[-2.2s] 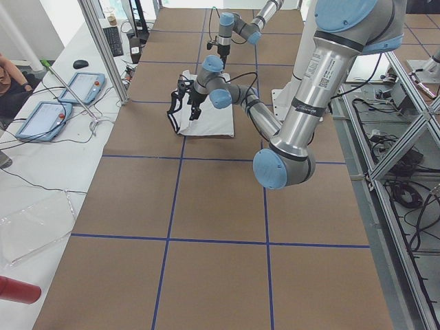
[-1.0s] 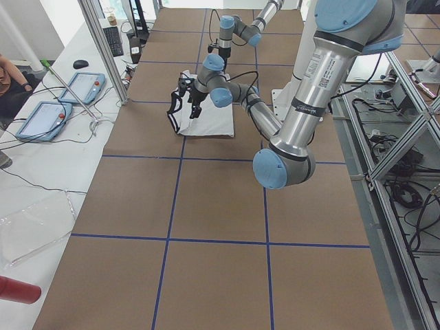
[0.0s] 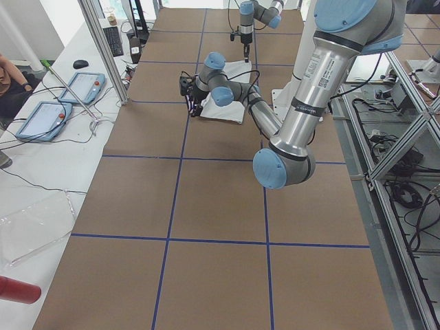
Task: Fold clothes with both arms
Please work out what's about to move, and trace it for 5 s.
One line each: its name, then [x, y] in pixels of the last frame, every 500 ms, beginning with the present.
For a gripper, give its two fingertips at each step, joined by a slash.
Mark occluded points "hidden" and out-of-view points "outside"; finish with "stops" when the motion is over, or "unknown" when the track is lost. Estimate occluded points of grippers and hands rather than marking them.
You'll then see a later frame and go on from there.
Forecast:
white shirt with black trim: [221, 92] [237, 85] [239, 84] [239, 84] [239, 85] [239, 85] [239, 85] [239, 85] [238, 85] [237, 86] [232, 90]
robot's left gripper: [192, 117]/[191, 102] [194, 116]/[192, 101] [200, 112]/[198, 97] [233, 110]/[228, 96] [255, 115]/[249, 103] [254, 117]/[247, 107] [251, 119]/[245, 108] [249, 118]/[244, 108] [245, 115]/[244, 113] [236, 112]/[236, 112] [216, 115]/[215, 115]
robot's right gripper: [247, 63]/[247, 63] [270, 62]/[270, 62] [275, 61]/[275, 59] [254, 52]/[255, 49] [241, 46]/[243, 43] [239, 45]/[241, 43] stops

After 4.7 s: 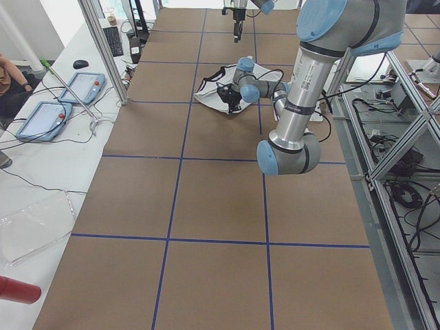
white shirt with black trim: [236, 87] [229, 92] [222, 97] [213, 100] [206, 102] [200, 104] stops
robot's left gripper: [230, 113]/[229, 112] [208, 115]/[207, 115] [190, 117]/[189, 116] [174, 117]/[173, 117] [160, 113]/[160, 112] [155, 115]/[155, 110] [153, 116]/[152, 102] [172, 115]/[172, 101] [189, 114]/[189, 99] [193, 115]/[193, 100] [194, 115]/[195, 101]
robot's right gripper: [236, 44]/[239, 41] [236, 43]/[238, 41] [235, 43]/[238, 41] [235, 43]/[238, 41] [235, 43]/[238, 41] [235, 43]/[238, 41] [233, 49]/[235, 46] [230, 64]/[231, 58] [230, 85]/[231, 75] [233, 93]/[232, 83] [234, 94]/[234, 83]

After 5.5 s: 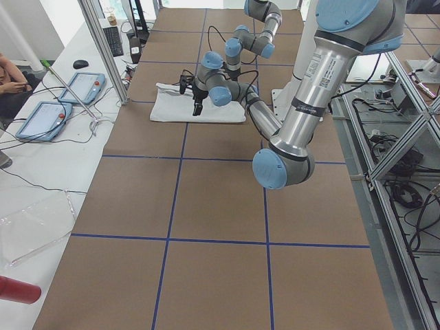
robot's right gripper: [236, 92]/[235, 81] [236, 93]/[235, 82] [237, 94]/[236, 82] [238, 93]/[236, 82] [236, 89]/[235, 78] [234, 77]/[233, 66] [223, 78]/[221, 67] [207, 88]/[205, 77] [201, 92]/[199, 81] [201, 92]/[198, 81] [199, 81]/[196, 71]

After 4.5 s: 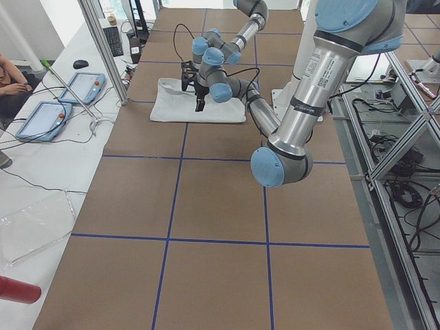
robot's left gripper: [197, 111]/[197, 96] [197, 111]/[197, 96] [197, 109]/[197, 94] [218, 107]/[215, 92] [243, 113]/[237, 100] [247, 120]/[240, 108] [244, 124]/[238, 113] [244, 124]/[238, 114] [244, 123]/[239, 115] [243, 122]/[239, 115] [241, 118]/[241, 117]
robot's right gripper: [200, 92]/[198, 81] [199, 80]/[196, 70] [195, 75]/[193, 65] [203, 69]/[200, 62] [213, 61]/[211, 56] [216, 63]/[215, 57] stops

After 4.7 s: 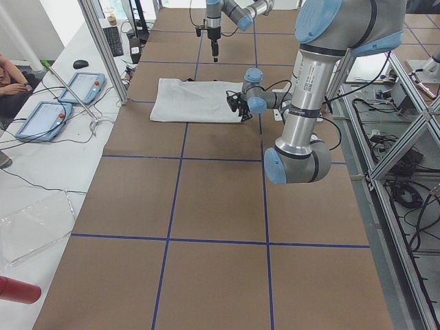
white shirt with black trim: [198, 102] [198, 101] [199, 101] [199, 101] [199, 101] [199, 101] [199, 101] [200, 101] [202, 100] [204, 100] [216, 100]
robot's left gripper: [243, 122]/[240, 116] [242, 116]/[241, 115] [243, 111]/[243, 110] [244, 111]/[243, 110] [244, 109]/[244, 109] [244, 109]/[244, 108] [244, 109]/[244, 108] [244, 109]/[244, 108] [244, 109]/[243, 108] [247, 106]/[247, 105] [265, 98]/[264, 98]
robot's right gripper: [216, 63]/[215, 57] [217, 62]/[215, 57] [227, 67]/[228, 62] [237, 81]/[243, 75] [239, 88]/[247, 81] [239, 90]/[246, 83] [239, 92]/[246, 84] [240, 92]/[244, 87] [241, 89]/[242, 89] [243, 85]/[244, 85] [255, 77]/[255, 76]

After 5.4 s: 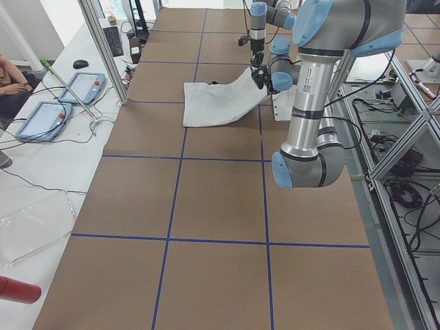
white shirt with black trim: [225, 100] [219, 101] [213, 102] [208, 103] stops
robot's left gripper: [268, 95]/[268, 94] [247, 95]/[247, 94] [220, 97]/[220, 97] [201, 102]/[200, 101] [195, 113]/[187, 99] [194, 121]/[190, 106] [173, 139]/[175, 123] [156, 176]/[167, 161] [154, 209]/[168, 190] [176, 242]/[186, 219] [191, 242]/[197, 218]
robot's right gripper: [257, 74]/[257, 74] [235, 73]/[236, 73] [214, 77]/[214, 77] [200, 81]/[201, 81] [190, 80]/[199, 77] [190, 71]/[198, 67] [192, 49]/[197, 43] [199, 24]/[200, 18] [212, 11]/[210, 5] [216, 9]/[215, 4] [219, 8]/[219, 3]

